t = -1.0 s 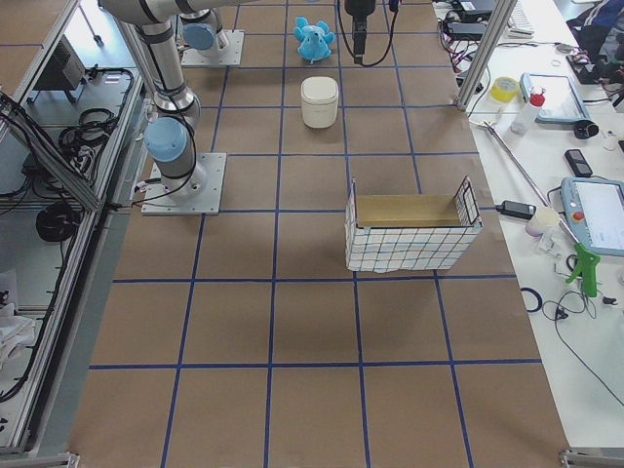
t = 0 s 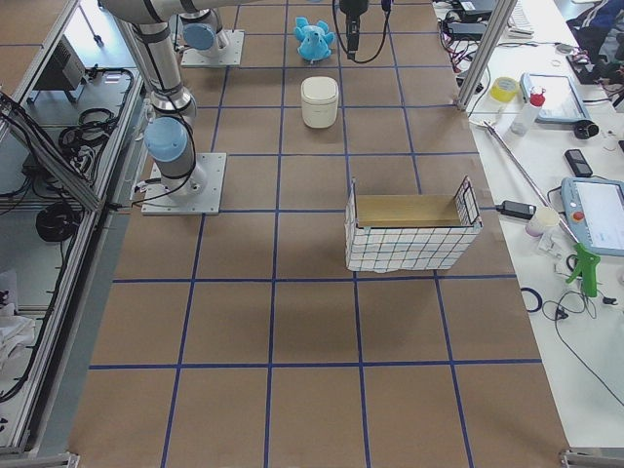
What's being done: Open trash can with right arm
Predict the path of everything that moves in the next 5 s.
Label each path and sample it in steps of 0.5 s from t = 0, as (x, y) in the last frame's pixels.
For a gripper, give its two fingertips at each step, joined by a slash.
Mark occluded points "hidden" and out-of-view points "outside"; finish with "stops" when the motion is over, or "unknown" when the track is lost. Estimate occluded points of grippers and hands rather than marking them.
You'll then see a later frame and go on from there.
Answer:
black robot gripper: (351, 59)/(351, 57) (334, 73)/(334, 70) (319, 86)/(319, 83) (319, 91)/(319, 88) (319, 96)/(319, 93) (327, 78)/(327, 75) (335, 59)/(335, 56) (339, 62)/(339, 59) (344, 64)/(344, 61) stops

